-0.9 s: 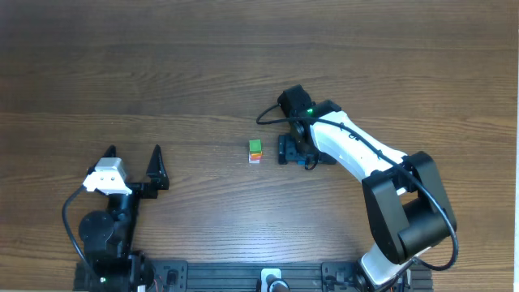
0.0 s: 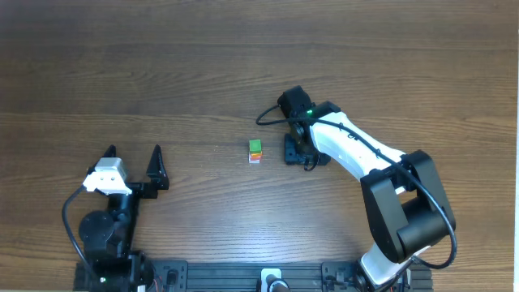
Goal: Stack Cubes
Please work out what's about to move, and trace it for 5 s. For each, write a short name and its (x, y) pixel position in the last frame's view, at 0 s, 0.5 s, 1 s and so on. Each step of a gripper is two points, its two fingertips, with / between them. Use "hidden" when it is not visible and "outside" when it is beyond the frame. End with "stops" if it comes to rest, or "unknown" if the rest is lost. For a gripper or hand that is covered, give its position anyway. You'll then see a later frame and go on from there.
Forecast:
robot's right gripper: (294, 159)/(311, 159) (298, 159)/(306, 159) (300, 161)/(306, 161) (294, 124)/(301, 124) (265, 141)/(272, 141) (253, 145)/(260, 144) stops

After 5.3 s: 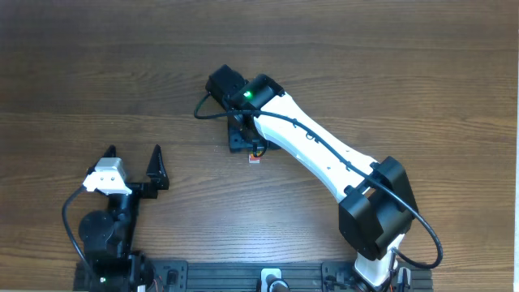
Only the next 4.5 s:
robot's right gripper: (242, 145)/(267, 143) (240, 127)/(279, 123) (328, 58)/(372, 62) (370, 95)/(418, 105) (362, 138)/(407, 141) (363, 147)/(409, 148) (348, 154)/(391, 150) stops

